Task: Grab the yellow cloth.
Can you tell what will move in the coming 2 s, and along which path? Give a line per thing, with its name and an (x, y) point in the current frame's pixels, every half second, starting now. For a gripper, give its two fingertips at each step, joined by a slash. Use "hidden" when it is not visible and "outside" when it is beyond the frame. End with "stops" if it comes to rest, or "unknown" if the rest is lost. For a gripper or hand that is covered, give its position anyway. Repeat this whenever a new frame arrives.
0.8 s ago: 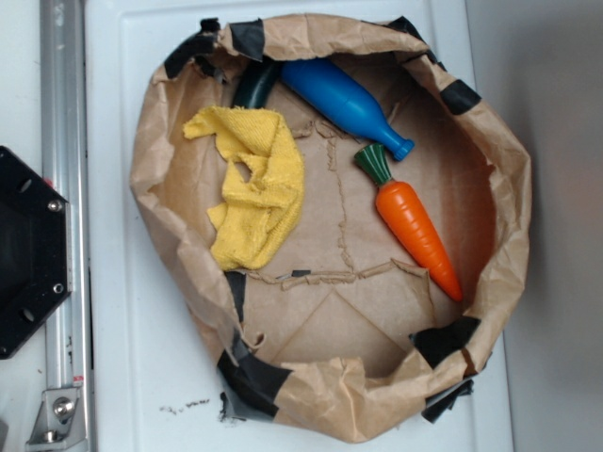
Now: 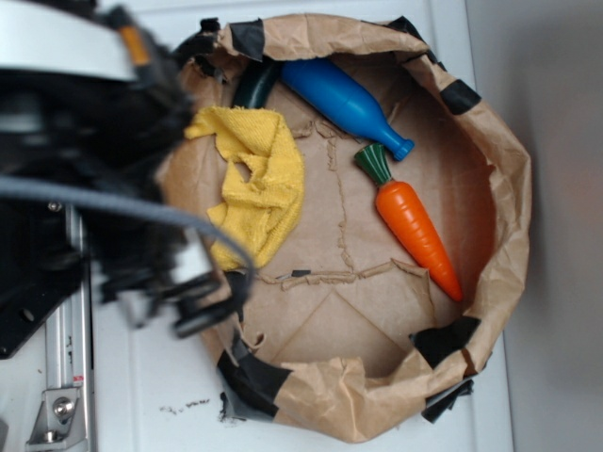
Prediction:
black robot gripper: (137, 315)/(89, 202) (222, 257)/(181, 155) (275, 212)/(240, 132) (272, 196)/(249, 148) (267, 183)/(256, 162)

